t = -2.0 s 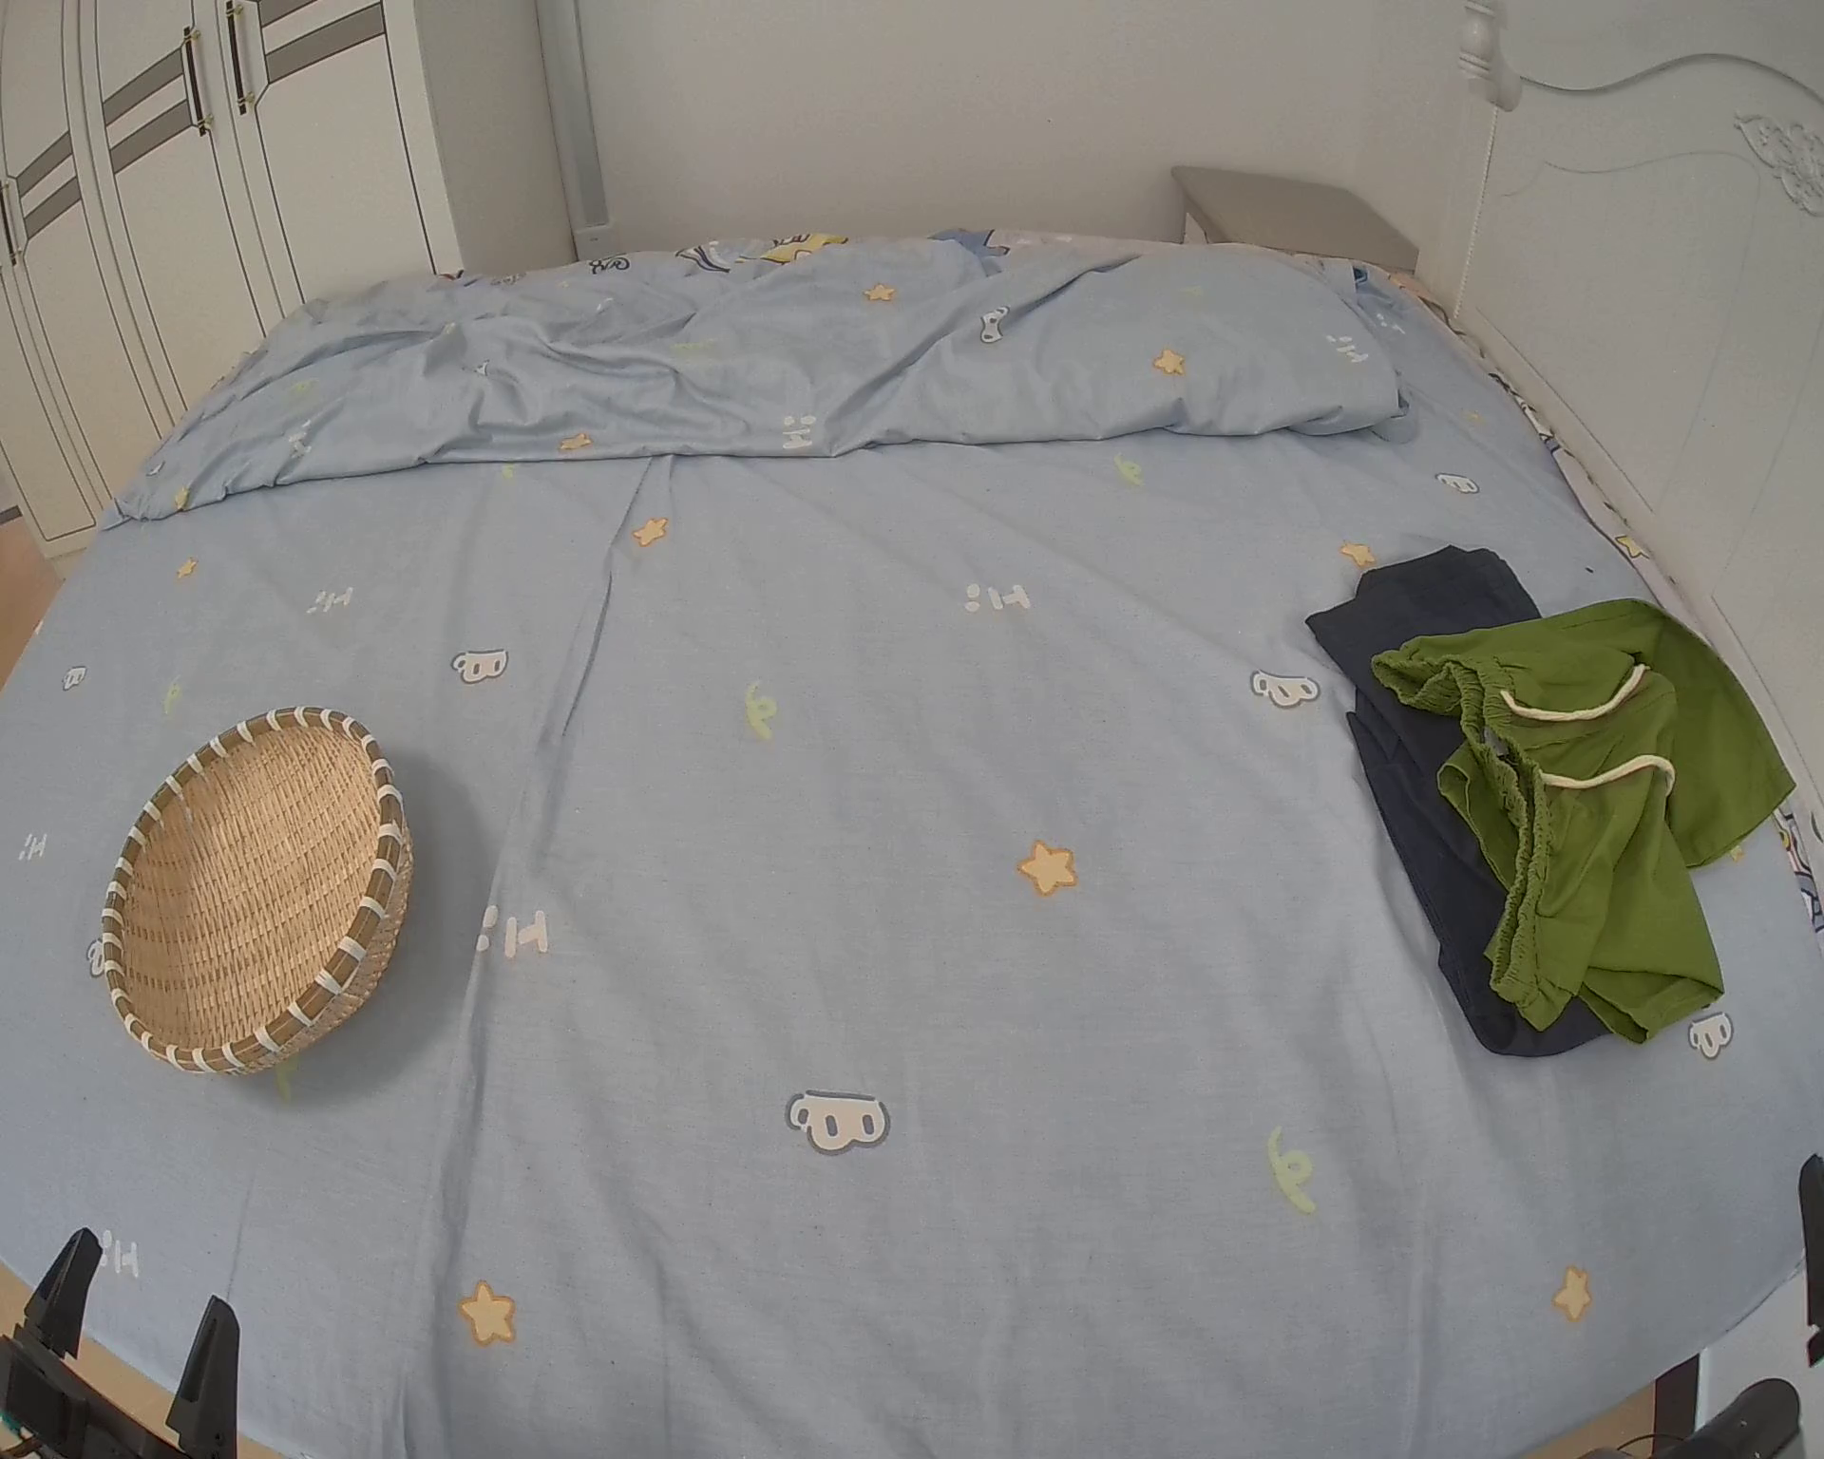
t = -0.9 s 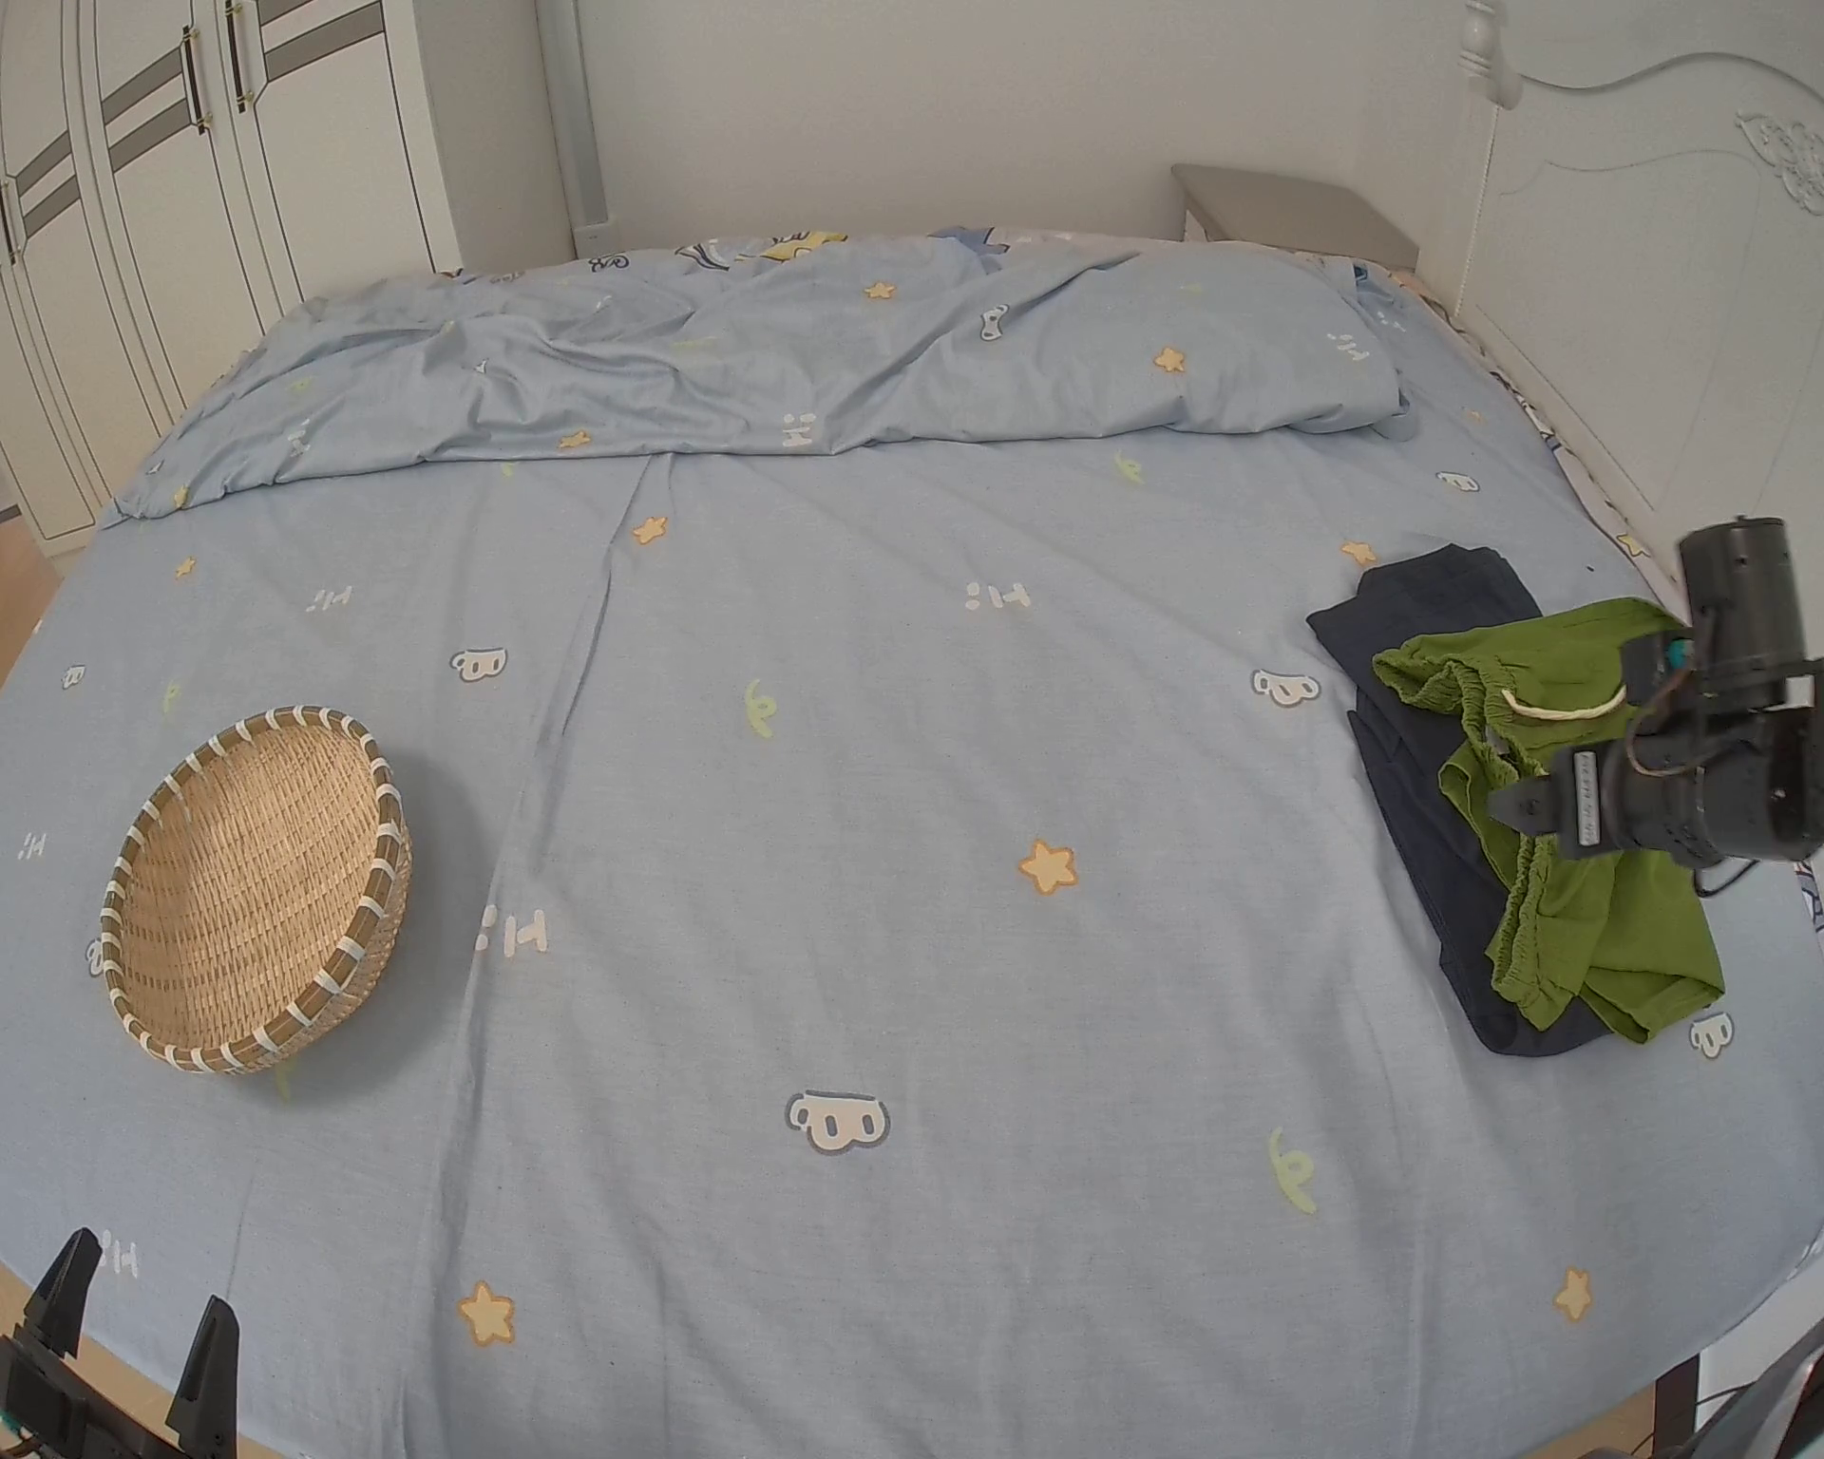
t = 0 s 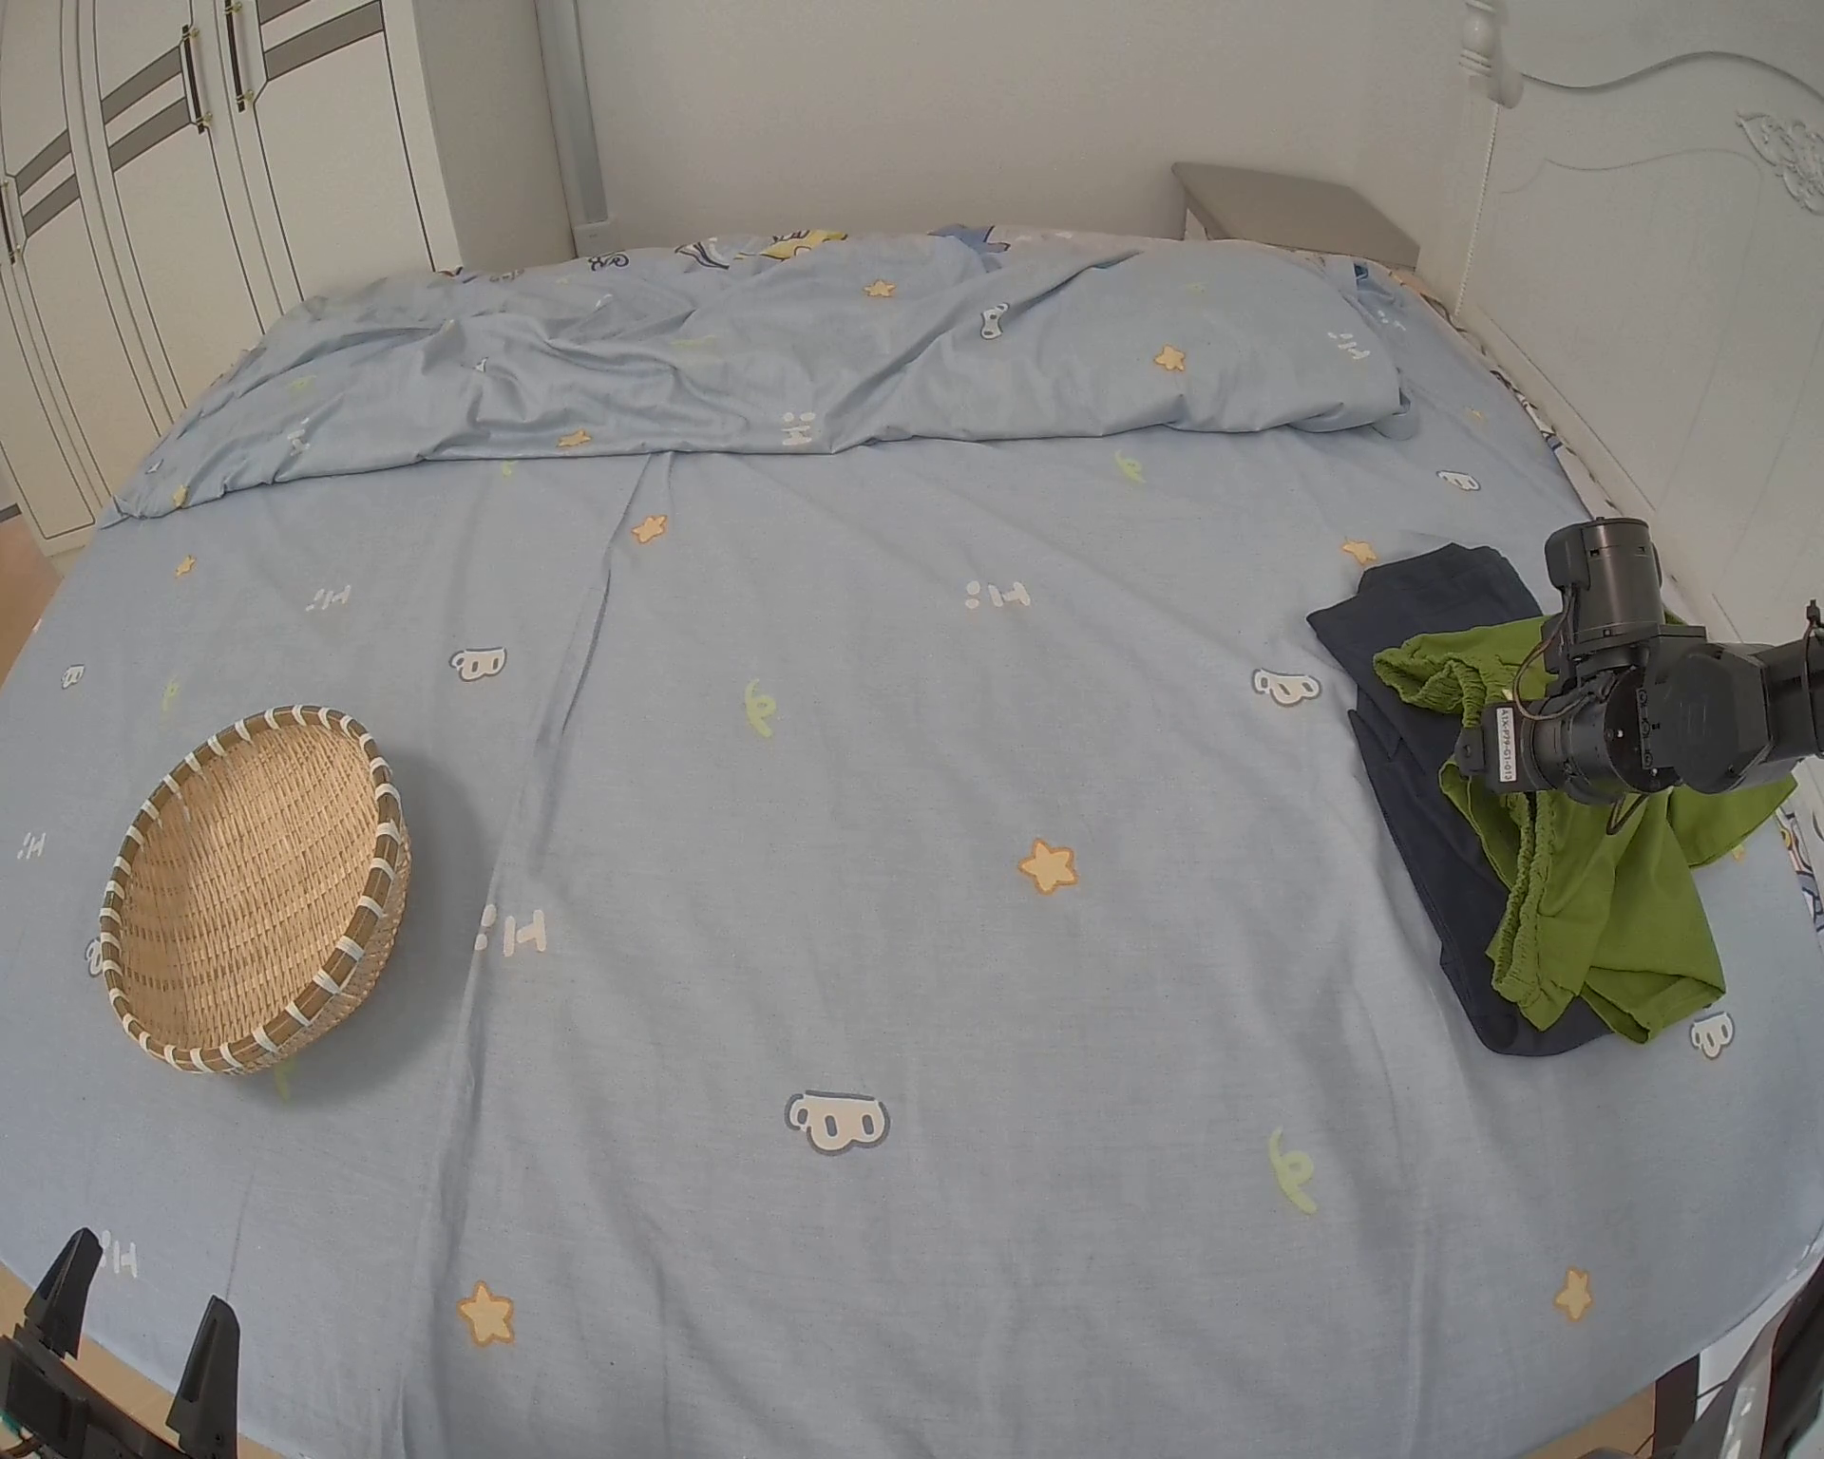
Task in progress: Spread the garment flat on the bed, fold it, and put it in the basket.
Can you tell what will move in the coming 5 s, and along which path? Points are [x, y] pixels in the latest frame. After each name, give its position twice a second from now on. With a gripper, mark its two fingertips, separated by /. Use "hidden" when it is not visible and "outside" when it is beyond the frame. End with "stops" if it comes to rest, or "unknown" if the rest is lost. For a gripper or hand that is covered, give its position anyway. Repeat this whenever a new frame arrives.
green drawstring shorts: [1590, 798] [1590, 796] [1590, 795] [1536, 800] [1342, 849] [1194, 897] [1161, 914] [1151, 923] stops
robot's left gripper: [86, 1224]/[212, 1295] [86, 1224]/[212, 1295] [86, 1224]/[212, 1295] [85, 1224]/[212, 1295] [85, 1224]/[212, 1295] [86, 1224]/[212, 1295] [85, 1224]/[212, 1295] [78, 1217]/[215, 1298] [11, 1120]/[120, 1243] [291, 1055]/[350, 1141] [575, 1085]/[630, 1114]
robot's right gripper: [1455, 755]/[1574, 742] [1456, 752]/[1541, 743] [1497, 734]/[1509, 733] [1409, 691]/[1422, 693] [1164, 646]/[1181, 651] [864, 664]/[884, 671] [739, 773]/[905, 818] [776, 704]/[977, 774] [1022, 677]/[1182, 769] [1253, 744]/[1375, 820] [1350, 771]/[1456, 833]

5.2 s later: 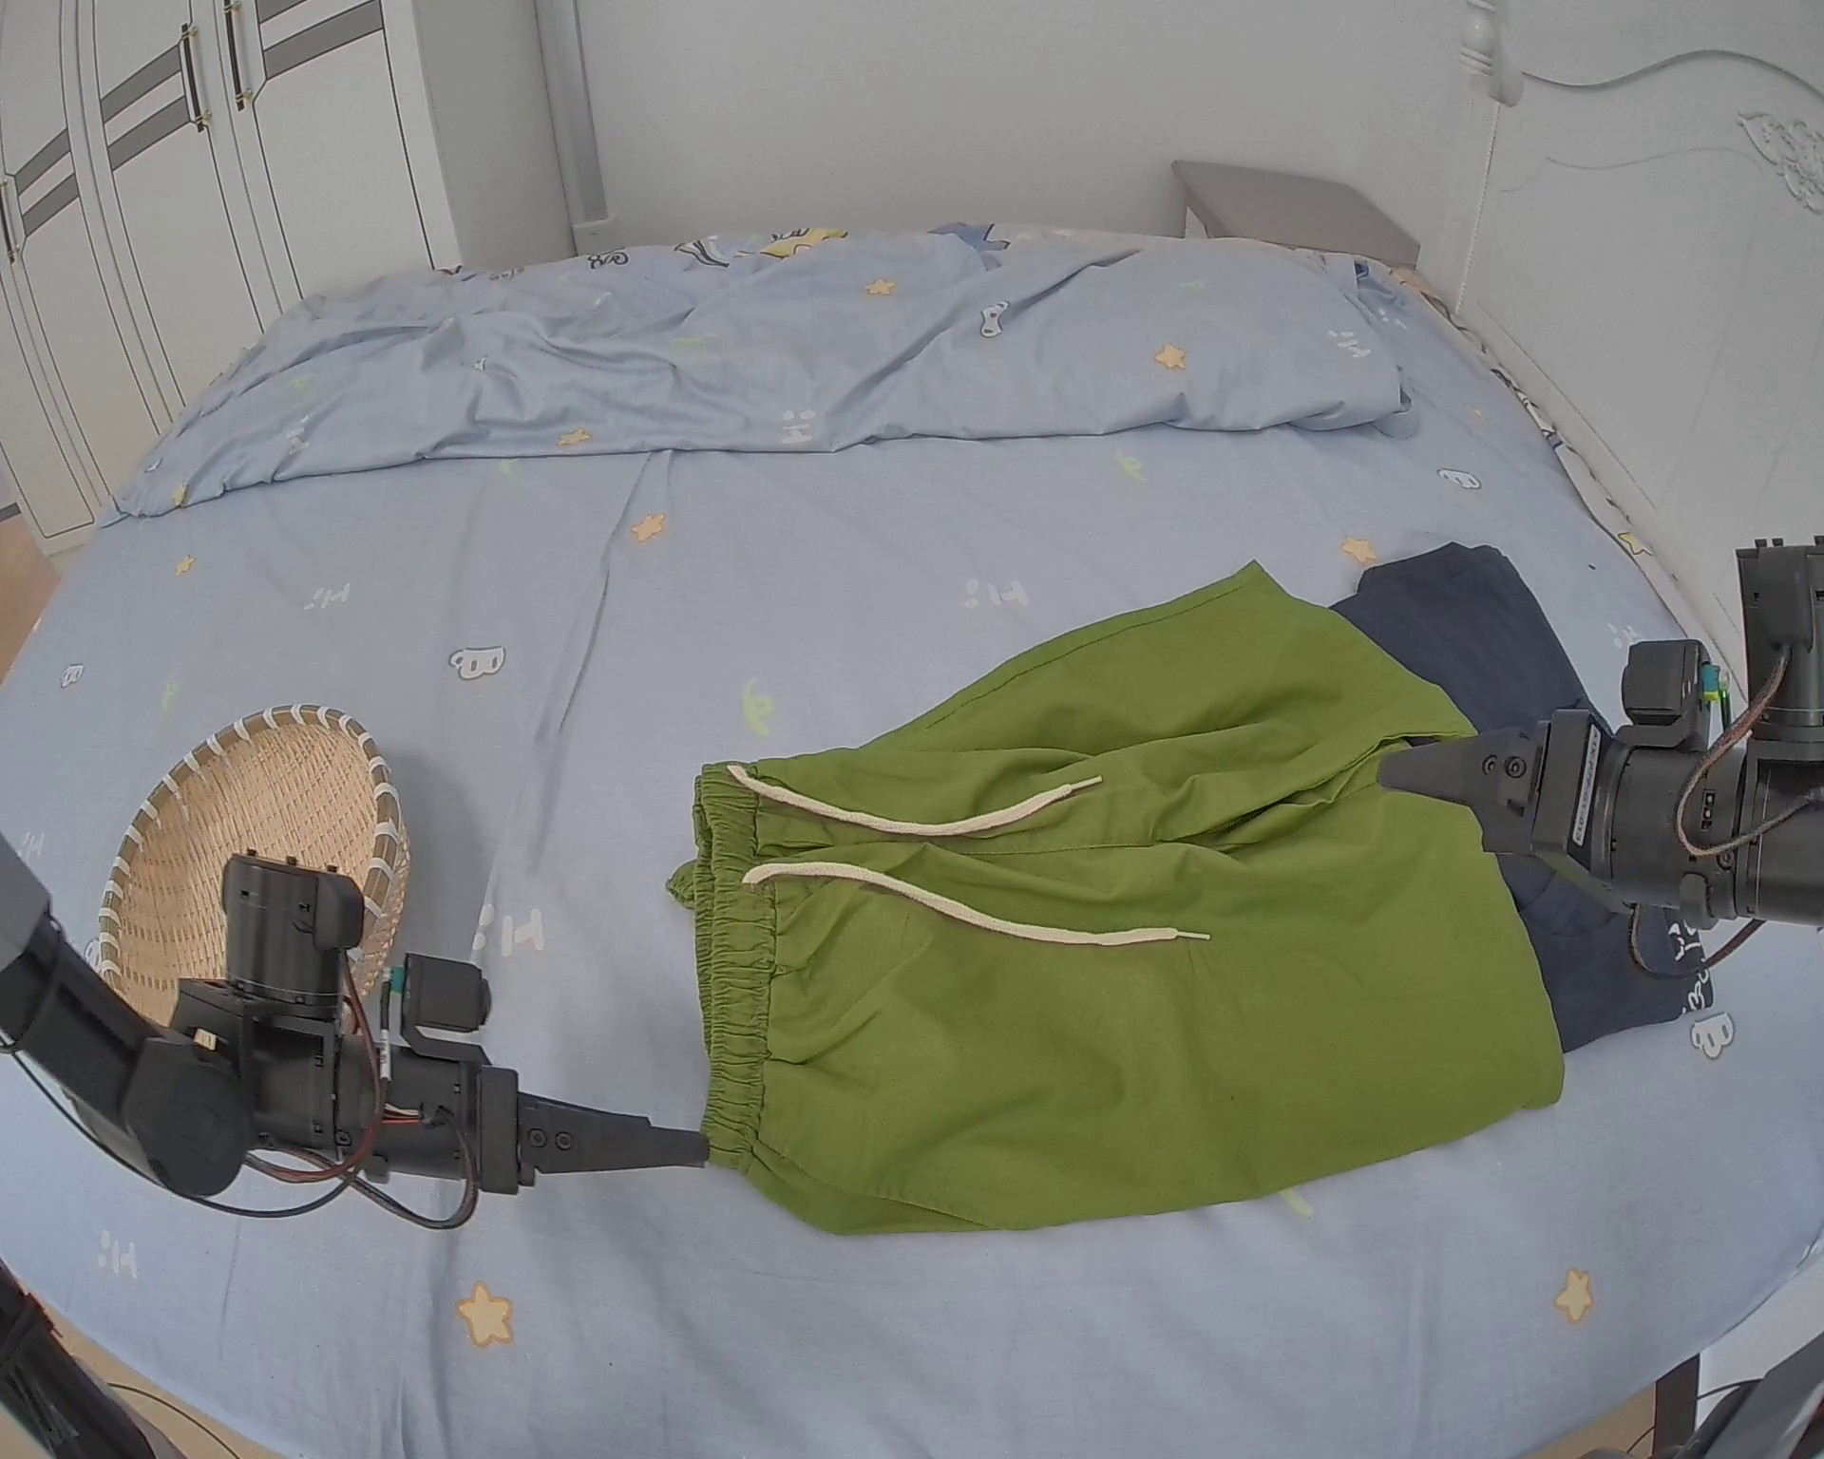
green drawstring shorts: [1146, 929] [1146, 929] [1146, 929] [1113, 944] [1072, 962] [1032, 980] [1017, 985] [1003, 990] [989, 994] stops
robot's left gripper: [638, 1115]/[690, 1135] [692, 1146]/[746, 1156] [713, 1137]/[768, 1141] [739, 1109]/[760, 1108] [667, 1134]/[671, 1132] [539, 1169]/[542, 1165] [495, 1159]/[498, 1155] [476, 1157]/[478, 1153] stops
robot's right gripper: [1375, 772]/[1477, 831] [1389, 766]/[1489, 825] [1387, 762]/[1487, 821] [1387, 765]/[1486, 824] [1387, 769]/[1486, 828] [1388, 935]/[1475, 975] [1405, 1126]/[1474, 1148] [1371, 1188]/[1436, 1210] [1339, 1186]/[1388, 1213] [1328, 1186]/[1378, 1214] [1357, 1212]/[1361, 1214]

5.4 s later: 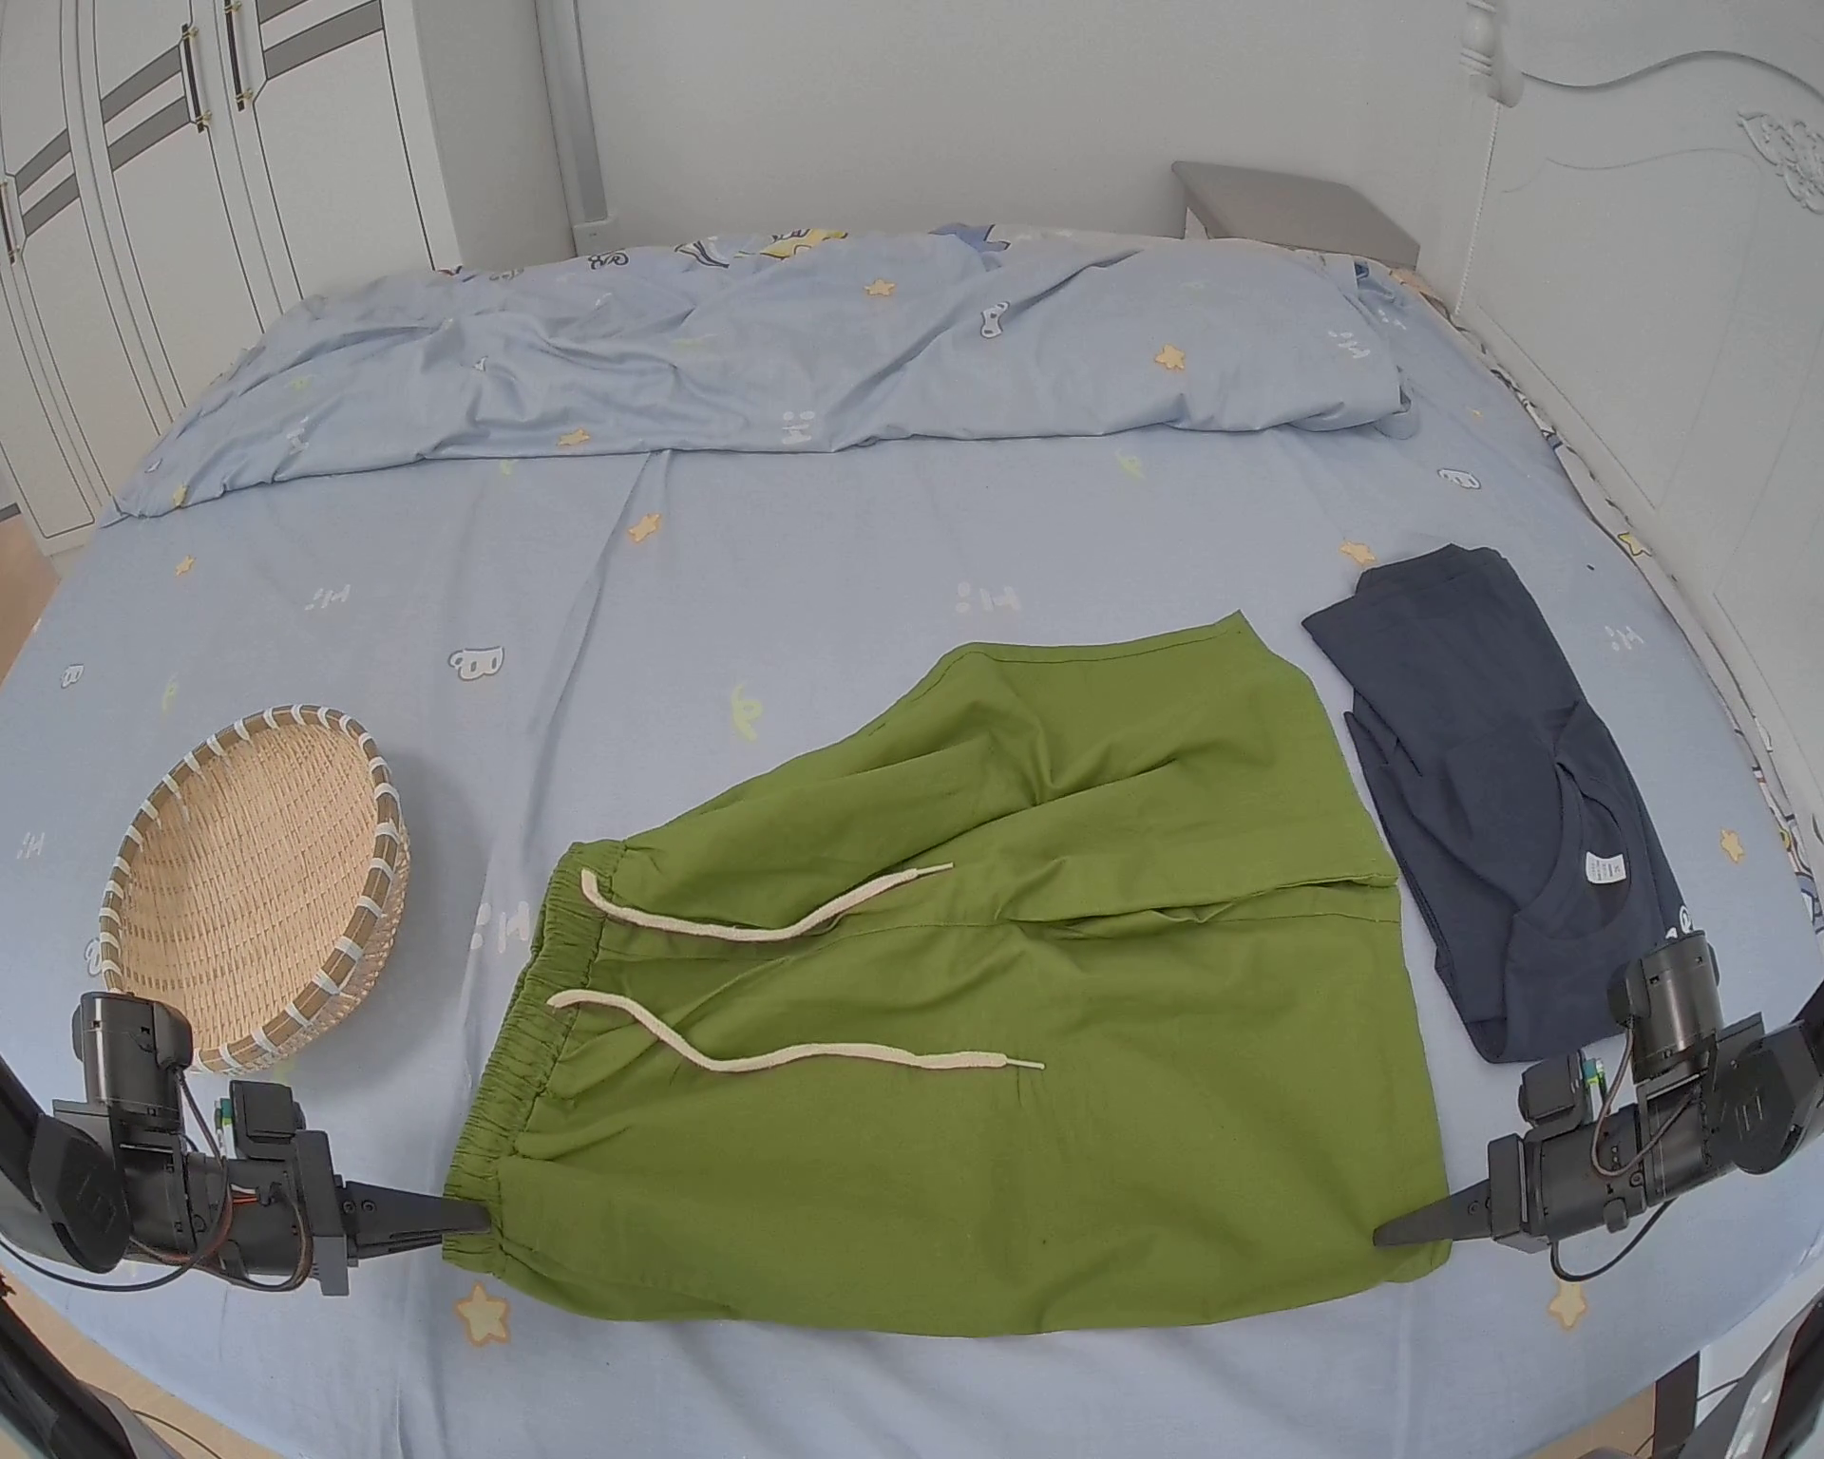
green drawstring shorts: [986, 1014] [978, 1063] [977, 1086] [980, 1090] [980, 1091] [980, 1091] [980, 1091] [979, 1088] [978, 1086] [970, 1078] [964, 1073]
robot's left gripper: [472, 1212]/[474, 1206] [423, 1262]/[428, 1261] [442, 1321]/[448, 1320] [437, 1340]/[489, 1334] [415, 1318]/[465, 1275] [394, 1112]/[438, 1026] [510, 964]/[557, 851] [604, 971]/[660, 862] [648, 941]/[656, 927] [625, 873]/[634, 862] [610, 888]/[622, 884]
robot's right gripper: [1369, 1236]/[1373, 1237] [1386, 1302]/[1391, 1301] [1385, 1338]/[1389, 1336] [1354, 1348]/[1413, 1329] [1384, 1262]/[1450, 1244] [1418, 1085]/[1482, 1070] [1392, 835]/[1460, 834] [1348, 853]/[1420, 851] [1344, 861]/[1415, 859] stops

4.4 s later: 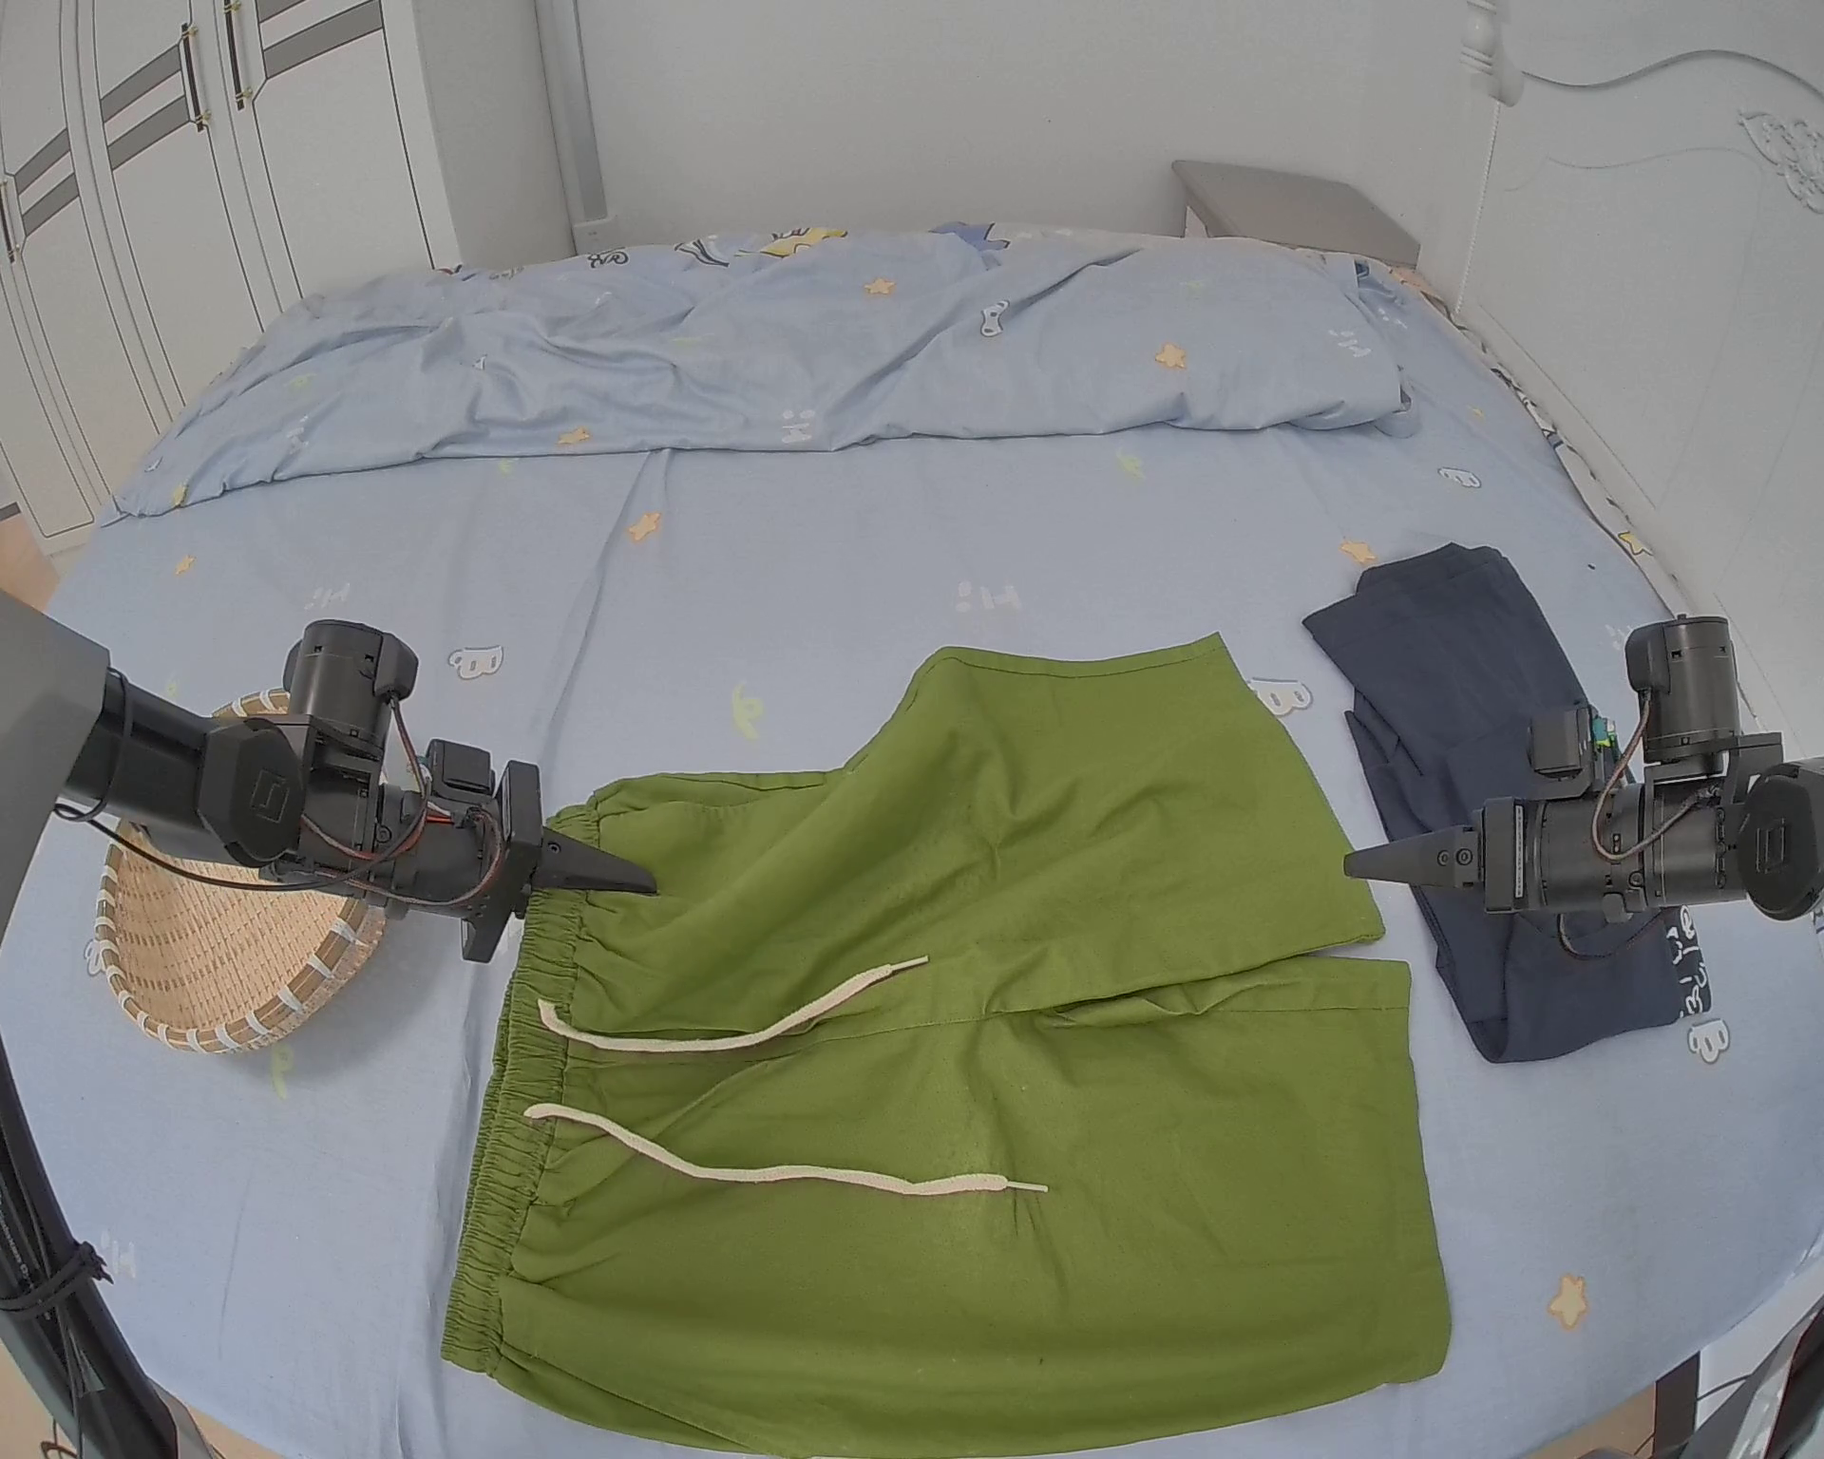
green drawstring shorts: [972, 1080] [963, 1071] [966, 1077] [966, 1077] [966, 1077] [966, 1077] [963, 1071] [959, 1060] [954, 1050] [952, 1043] [950, 1036]
robot's left gripper: [633, 888]/[641, 875] [613, 872]/[624, 868] [595, 908]/[644, 888] [543, 869]/[618, 802] [515, 863]/[587, 797] [542, 881]/[615, 822] [554, 875]/[596, 842] [567, 816]/[574, 811] [561, 712]/[568, 706] [546, 697]/[553, 691] [541, 699]/[549, 693]
robot's right gripper: [1341, 865]/[1413, 863] [1339, 868]/[1411, 864] [1334, 873]/[1406, 869] [1335, 873]/[1407, 869] [1334, 874]/[1406, 870] [1333, 874]/[1405, 870] [1329, 871]/[1401, 866] [1326, 845]/[1399, 841] [1285, 657]/[1364, 657] [1220, 656]/[1299, 656] [1191, 673]/[1268, 683]

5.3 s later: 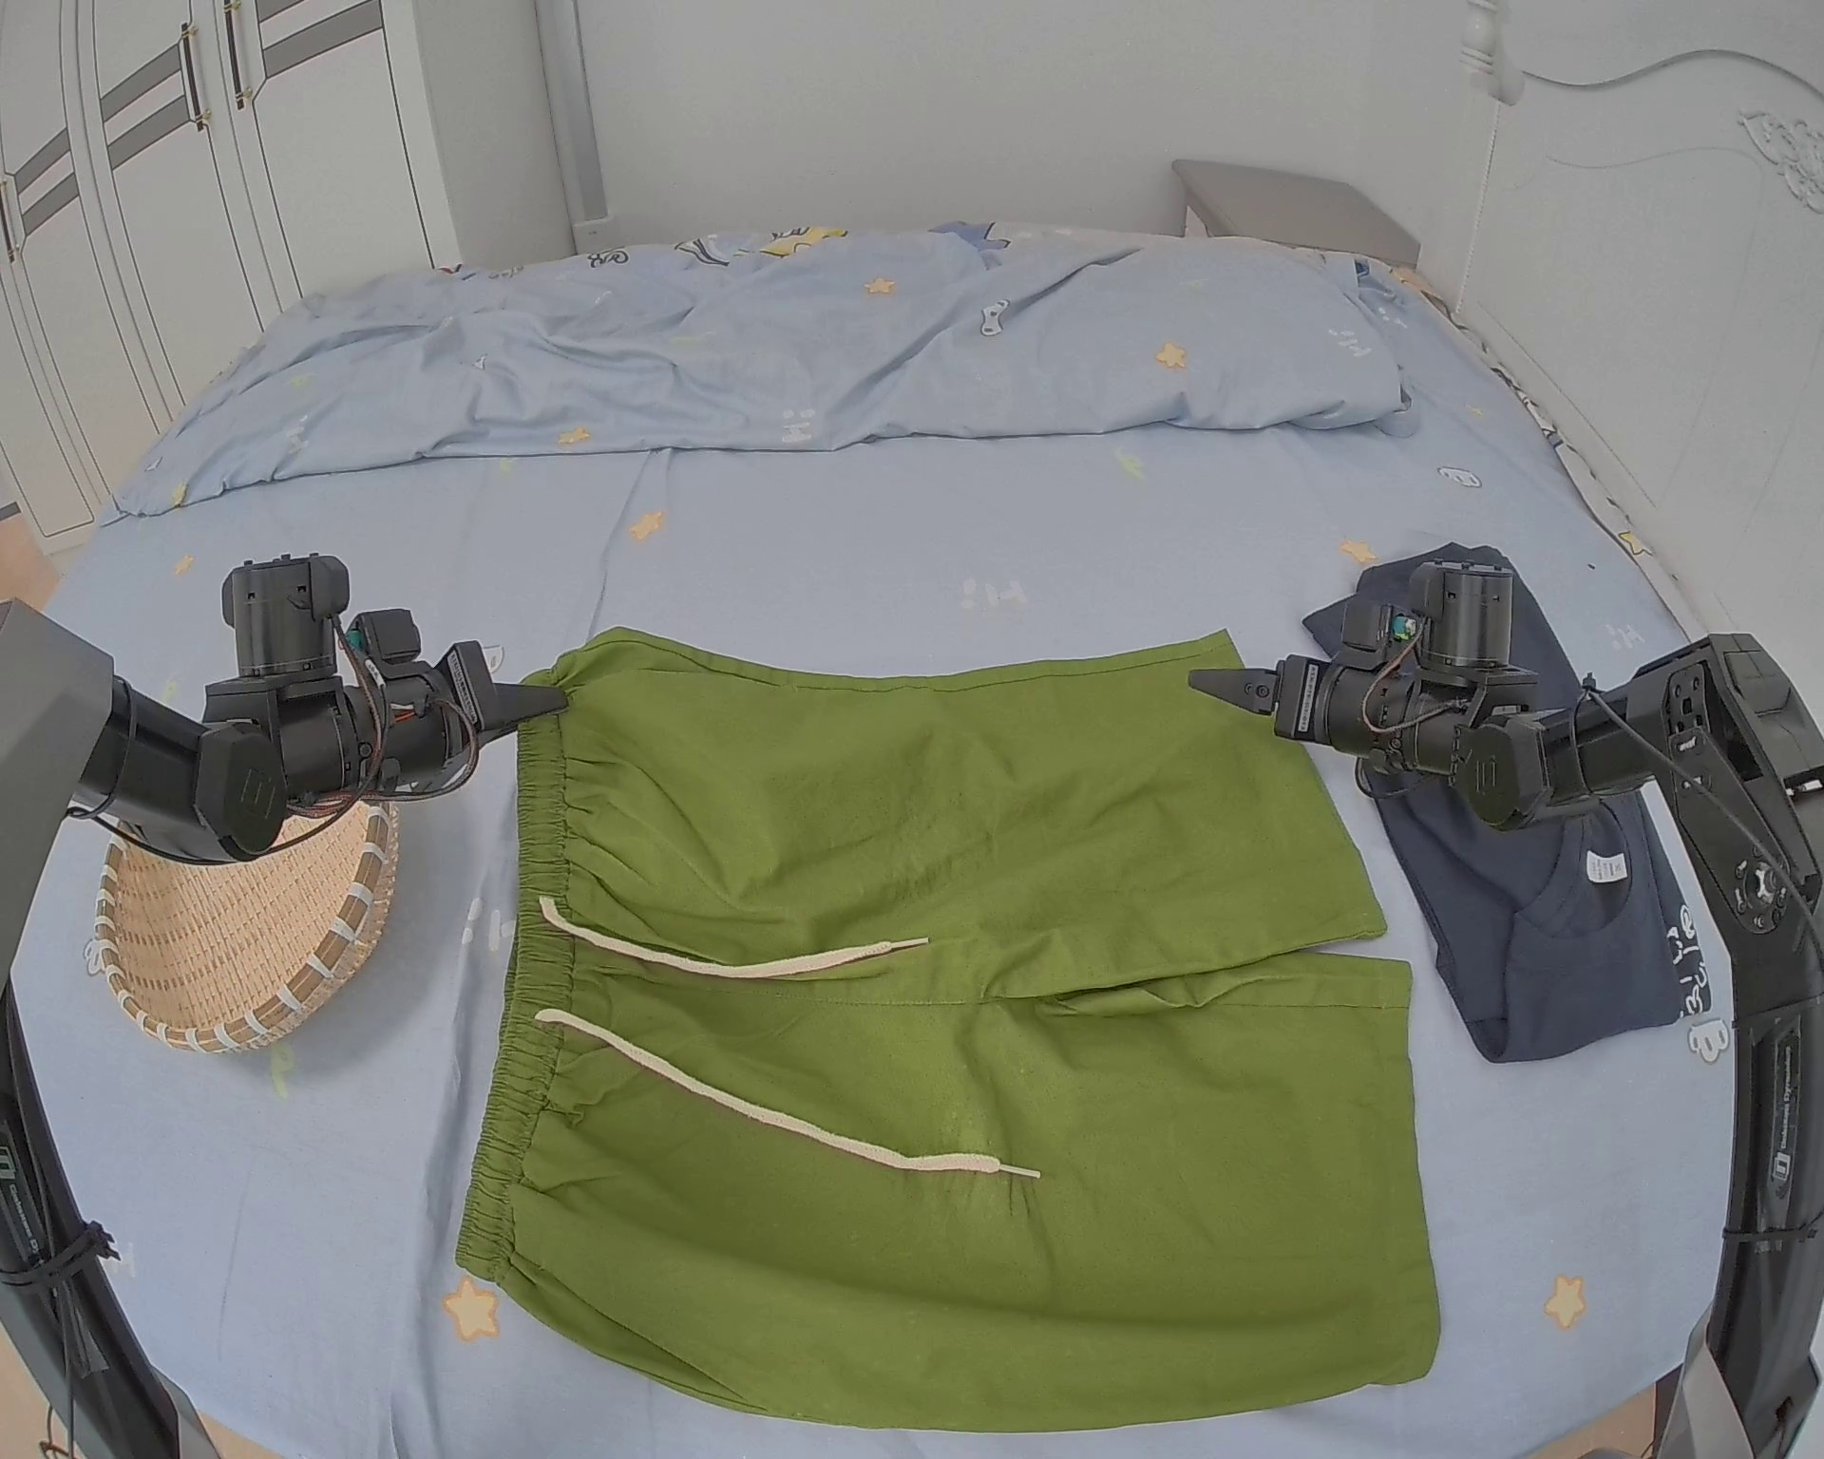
robot's left gripper: [542, 698]/[550, 692] [544, 700]/[551, 693] [545, 686]/[553, 680] [540, 692]/[547, 686] [511, 720]/[580, 662] [489, 753]/[564, 687] [437, 1056]/[515, 991] [425, 1254]/[508, 1222] [471, 1222]/[554, 1195] [511, 1230]/[522, 1227] [492, 1255]/[502, 1252]
robot's right gripper: [1186, 681]/[1262, 692] [1221, 690]/[1226, 690] [1250, 672]/[1255, 673] [1271, 655]/[1275, 656] [1241, 641]/[1301, 663] [1290, 634]/[1365, 670] [1369, 805]/[1444, 837] [1382, 919]/[1458, 932] [1389, 906]/[1463, 920] [1393, 900]/[1467, 915] [1382, 1091]/[1461, 1085]

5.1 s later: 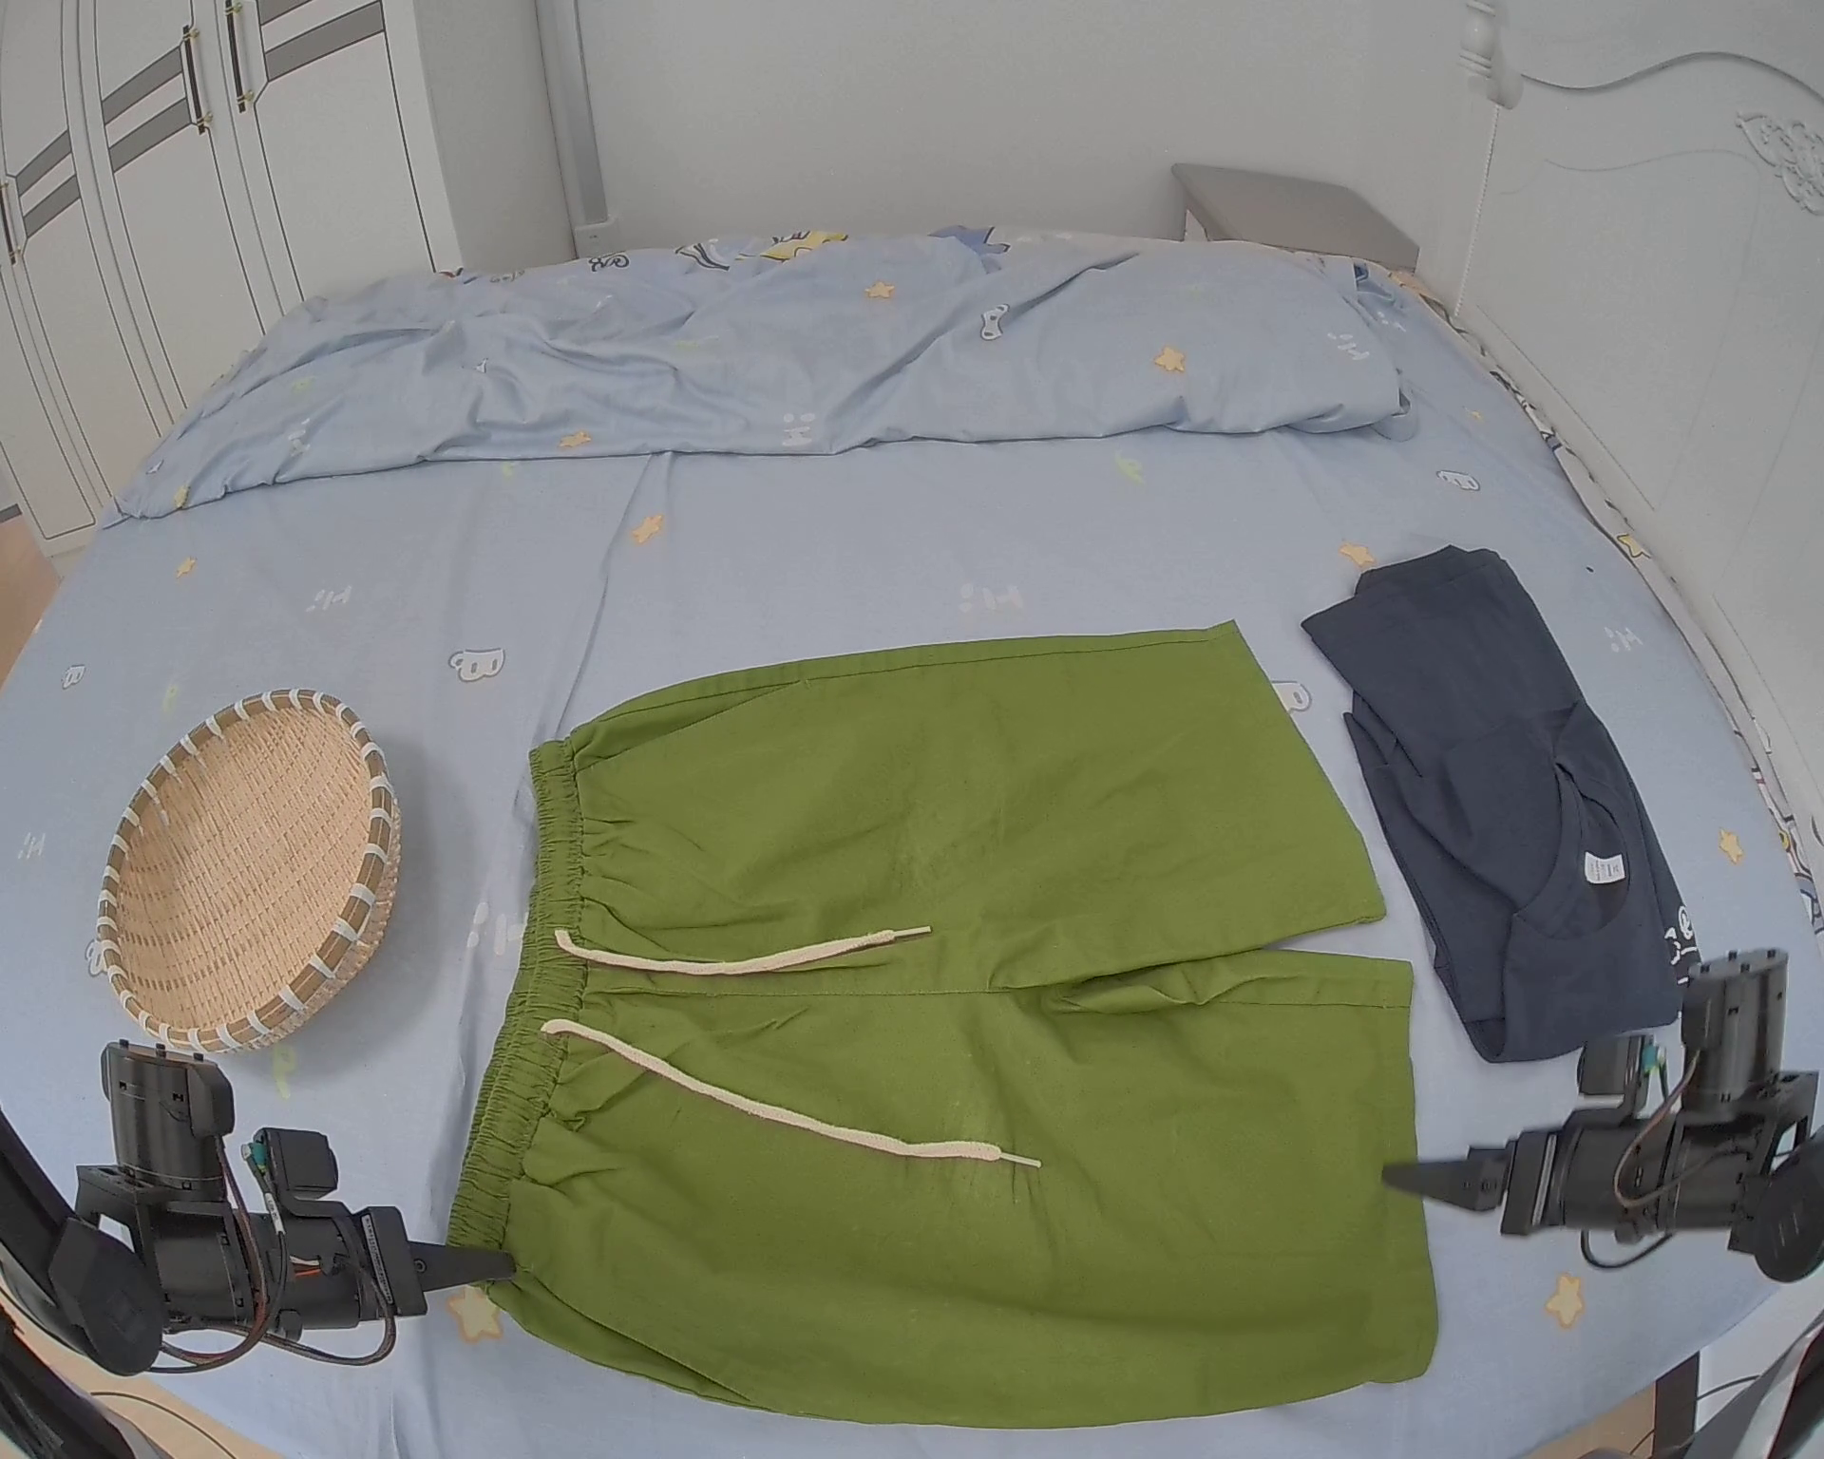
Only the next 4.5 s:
green drawstring shorts: [955, 1032] [955, 1032] [955, 1032] [955, 1032] [958, 1028] [962, 1010] [970, 932] [978, 853] [983, 784] [975, 795]
robot's left gripper: [492, 1255]/[501, 1252] [494, 1250]/[503, 1247] [495, 1243]/[504, 1241] [492, 1239]/[501, 1237] [492, 1248]/[501, 1245] [492, 1238]/[500, 1235] [487, 1099]/[495, 1092] [466, 828]/[473, 817] [496, 760]/[504, 749] [523, 724]/[530, 714]
robot's right gripper: [1377, 1167]/[1459, 1151] [1347, 1361]/[1421, 1323] [1303, 1401]/[1370, 1357] [1310, 1409]/[1354, 1383] [1388, 1370]/[1392, 1369] [1398, 1336]/[1402, 1334] [1426, 1131]/[1430, 1130] [1423, 754]/[1426, 756] [1356, 547]/[1361, 551] [1310, 593]/[1315, 597]

